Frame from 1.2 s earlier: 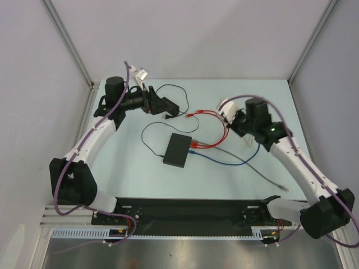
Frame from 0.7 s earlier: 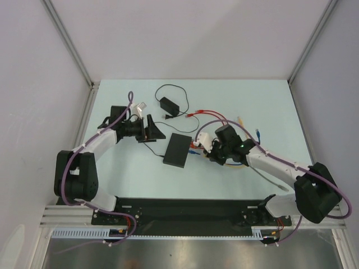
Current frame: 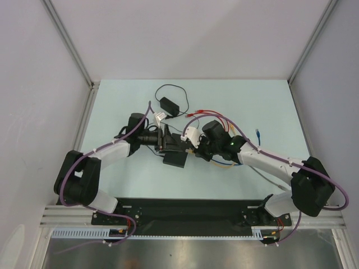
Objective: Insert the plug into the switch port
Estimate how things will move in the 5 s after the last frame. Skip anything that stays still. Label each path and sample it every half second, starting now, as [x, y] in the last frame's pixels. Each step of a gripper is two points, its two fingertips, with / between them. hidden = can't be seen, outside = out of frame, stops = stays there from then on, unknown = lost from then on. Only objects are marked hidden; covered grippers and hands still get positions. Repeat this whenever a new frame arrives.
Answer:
robot's left gripper: [178, 151]/[183, 149] [188, 154]/[192, 151] [193, 154]/[194, 154] [194, 155]/[194, 155] [194, 156]/[194, 155] [194, 155]/[195, 155] [195, 154]/[195, 154] [195, 154]/[195, 154] [190, 155]/[192, 154] [172, 142]/[176, 140] [161, 146]/[166, 144]
robot's right gripper: [197, 155]/[197, 155] [197, 157]/[197, 157] [197, 157]/[197, 157] [197, 159]/[198, 157] [197, 159]/[198, 157] [198, 158]/[198, 158] [198, 157]/[198, 157] [199, 158]/[199, 158] [199, 159]/[199, 159] [201, 164]/[201, 164] [199, 163]/[199, 163]

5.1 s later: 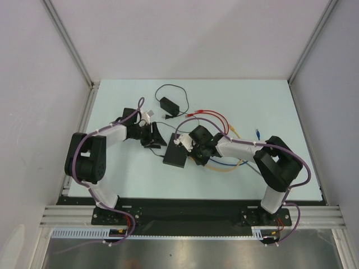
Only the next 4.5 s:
black network switch: [177, 150] [176, 150] [176, 150] [177, 150] [181, 150] [181, 149] [186, 138] [194, 136] stops
yellow ethernet cable: [224, 156] [223, 155] [223, 155] [224, 156] [225, 156] [225, 157] [230, 146] [237, 139] stops
pair of red ethernet cables: [212, 129] [211, 129] [211, 129] [213, 130] [217, 132] [218, 132] [220, 121] [223, 117] stops
blue ethernet cable: [232, 155] [231, 155] [231, 155] [232, 155] [234, 157] [235, 157] [240, 146] [246, 139] stops
grey ethernet cable: [242, 162] [242, 162] [242, 162] [244, 163] [247, 165] [248, 165] [247, 157] [252, 152] stops
robot's left gripper: [161, 147]/[166, 144] [165, 149]/[171, 147] [166, 149]/[171, 147] [168, 149]/[171, 148] [171, 147]/[173, 147] [170, 146]/[174, 145] [169, 129]/[174, 128] [152, 105]/[166, 107] [138, 111]/[154, 116] unknown
robot's right gripper: [198, 163]/[198, 163] [196, 162]/[196, 162] [195, 161]/[195, 161] [196, 161]/[196, 161] [196, 161]/[196, 161] [197, 160]/[197, 160] [206, 148]/[206, 147] [214, 146]/[223, 132] [234, 133]/[251, 127] unknown

